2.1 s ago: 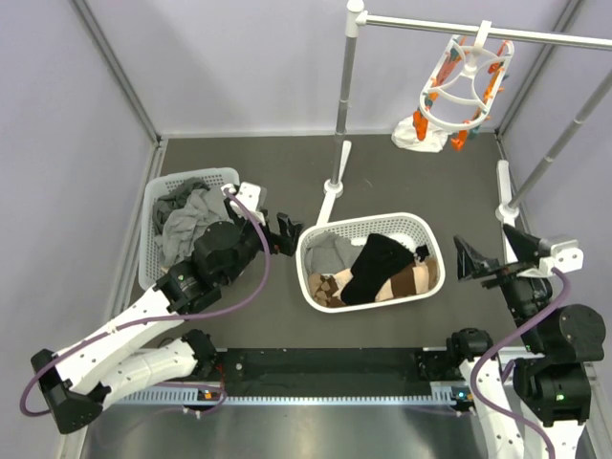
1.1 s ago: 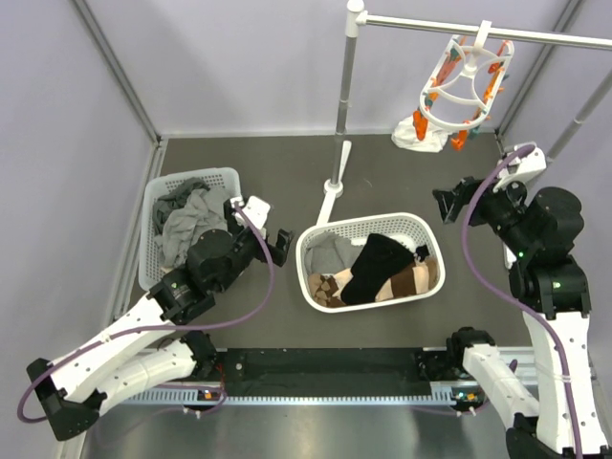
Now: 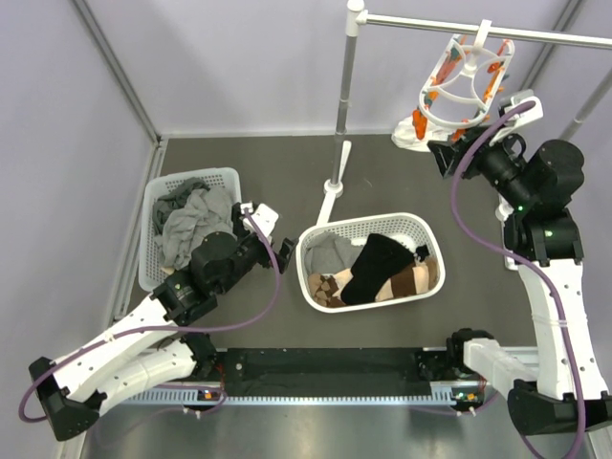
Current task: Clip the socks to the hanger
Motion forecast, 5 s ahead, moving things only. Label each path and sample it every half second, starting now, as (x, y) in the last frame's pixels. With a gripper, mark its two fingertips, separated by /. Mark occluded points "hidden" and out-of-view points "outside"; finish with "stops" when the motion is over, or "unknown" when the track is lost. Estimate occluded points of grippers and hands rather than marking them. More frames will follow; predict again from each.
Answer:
black sock with white stripes: (380, 265) (380, 265) (380, 265) (380, 265) (380, 265) (379, 266) (376, 267) (361, 272) (354, 273) stops
black sock with white stripes: (374, 269) (374, 269) (374, 269) (374, 269) (374, 269) (373, 269) (371, 270) (355, 273) (348, 273) stops
white oval perforated basket: (370, 262) (370, 262) (370, 262) (370, 262) (370, 262) (370, 262) (370, 262) (356, 268) (351, 271) stops
robot's left gripper: (266, 216)/(297, 239) (268, 217)/(298, 240) (269, 217)/(299, 241) (279, 220)/(307, 246) (332, 229)/(353, 255) (379, 237)/(394, 260) (372, 264)/(373, 267) (347, 268)/(347, 268) (338, 263)/(339, 266) (375, 244)/(385, 256) (387, 257)/(391, 261)
robot's right gripper: (430, 141)/(459, 128) (428, 140)/(452, 129) (428, 139)/(446, 129) (433, 135)/(439, 131) (437, 140)/(443, 138) (435, 141)/(442, 139) stops

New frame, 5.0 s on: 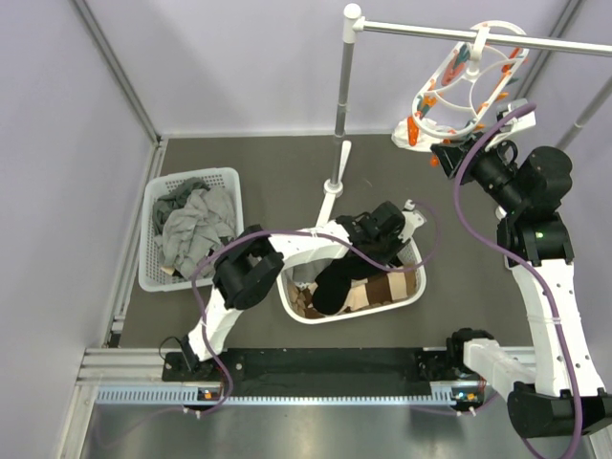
black sock with white stripes: (355, 273) (355, 273) (355, 273) (354, 271) (354, 264) (363, 243) (383, 209) (392, 203) (398, 196) stops
robot's left gripper: (388, 255)/(391, 260) (386, 263)/(391, 269) (384, 264)/(391, 272) (387, 269)/(387, 269) (385, 247)/(385, 247) (375, 221)/(375, 221) (396, 187)/(396, 187) (412, 173)/(412, 173) (414, 169)/(414, 169) (414, 166)/(414, 166) (414, 162)/(414, 162)

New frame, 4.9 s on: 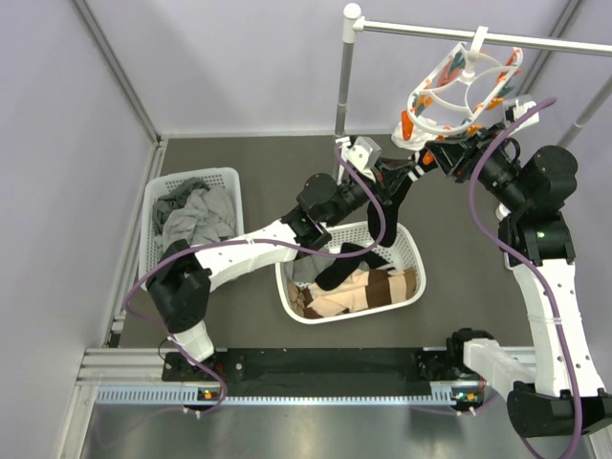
black sock with white stripes: (394, 194) (394, 191) (392, 188) (389, 182) (391, 186) (393, 185) (389, 178) (382, 171) stops
robot's left gripper: (414, 162)/(414, 162) (410, 166)/(410, 166) (409, 163)/(409, 163) (412, 154)/(412, 154) (416, 154)/(416, 154) (415, 153)/(415, 153) (403, 143)/(403, 143) (397, 139)/(397, 139) (397, 138)/(397, 138) (398, 139)/(398, 139) (390, 133)/(393, 135)
robot's right gripper: (428, 142)/(434, 140) (430, 141)/(436, 139) (429, 141)/(435, 139) (427, 140)/(433, 138) (426, 139)/(432, 137) (420, 149)/(444, 140) (447, 141)/(481, 131) (441, 140)/(460, 129) (435, 135)/(449, 123) (438, 128)/(446, 122) (433, 127)/(438, 124)

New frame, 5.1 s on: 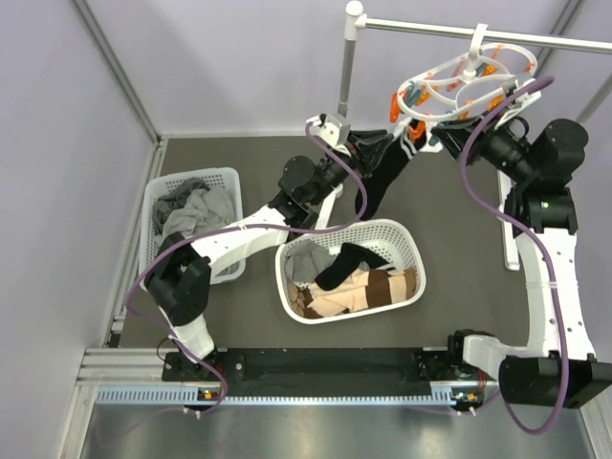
black sock with white stripes: (386, 170) (422, 185) (399, 184) (408, 186) (404, 188) (406, 188) (405, 188) (403, 188) stops
black sock with white stripes: (348, 264) (348, 264) (348, 264) (348, 264) (349, 264) (358, 246) (370, 220) (398, 193) (399, 179) (388, 183) (358, 229)
robot's left gripper: (386, 131)/(391, 134) (362, 159)/(380, 177) (367, 230)/(380, 251) (383, 248)/(389, 263) (384, 258)/(384, 259) (374, 247)/(374, 247) (374, 200)/(374, 200) (389, 170)/(389, 170) (394, 156)/(394, 156) (388, 159)/(388, 159) (352, 201)/(352, 201)

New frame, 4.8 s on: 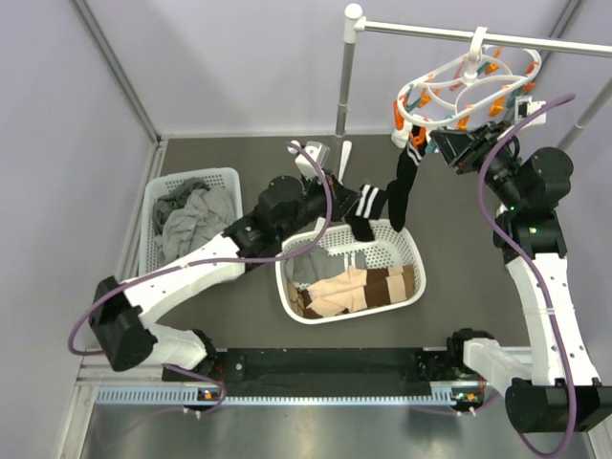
black sock with white stripes: (364, 209) (346, 262) (349, 268) (349, 268) (349, 268) (352, 267) (355, 266) (360, 259) (375, 236) (398, 193) (406, 189)
robot's left gripper: (359, 192)/(359, 192) (355, 250)/(355, 250) (359, 236)/(369, 245) (360, 258)/(364, 278) (357, 265)/(357, 284) (362, 260)/(363, 271) (366, 259)/(367, 266) (372, 249)/(372, 249) (389, 209)/(389, 209) (405, 156)/(405, 156) (412, 157)/(412, 157)
robot's right gripper: (433, 132)/(438, 131) (434, 133)/(439, 132) (434, 133)/(440, 133) (434, 133)/(440, 133) (434, 133)/(439, 133) (434, 134)/(439, 133) (434, 134)/(439, 133) (433, 134)/(438, 133) (430, 135)/(436, 133) (422, 137)/(427, 135) (419, 138)/(424, 135)

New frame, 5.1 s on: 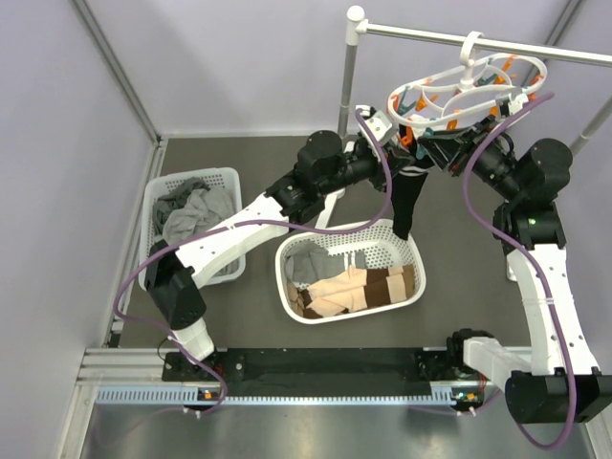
black sock with white stripes: (404, 186) (404, 185) (403, 183) (399, 180) (393, 174) (386, 165) (382, 164) (383, 165) (383, 165) (389, 171) (402, 173)
black sock with white stripes: (407, 190) (407, 189) (406, 185) (403, 183) (395, 178) (390, 167) (386, 164) (387, 166) (387, 166) (395, 171) (407, 173)
robot's left gripper: (413, 157)/(413, 157) (410, 153)/(410, 153) (412, 147)/(412, 147) (415, 143)/(415, 143) (412, 141)/(412, 141) (395, 130)/(395, 130) (392, 127)/(392, 127) (392, 127)/(392, 127) (393, 129)/(393, 129) (387, 123)/(395, 133) (362, 152)/(381, 175)
robot's right gripper: (419, 138)/(424, 135) (419, 138)/(424, 135) (419, 138)/(424, 135) (418, 138)/(423, 134) (413, 147)/(434, 133) (440, 143)/(470, 132) (432, 133)/(458, 120) (426, 125)/(447, 112) (430, 118)/(438, 113) (435, 119)/(439, 117) (433, 121)/(438, 119)

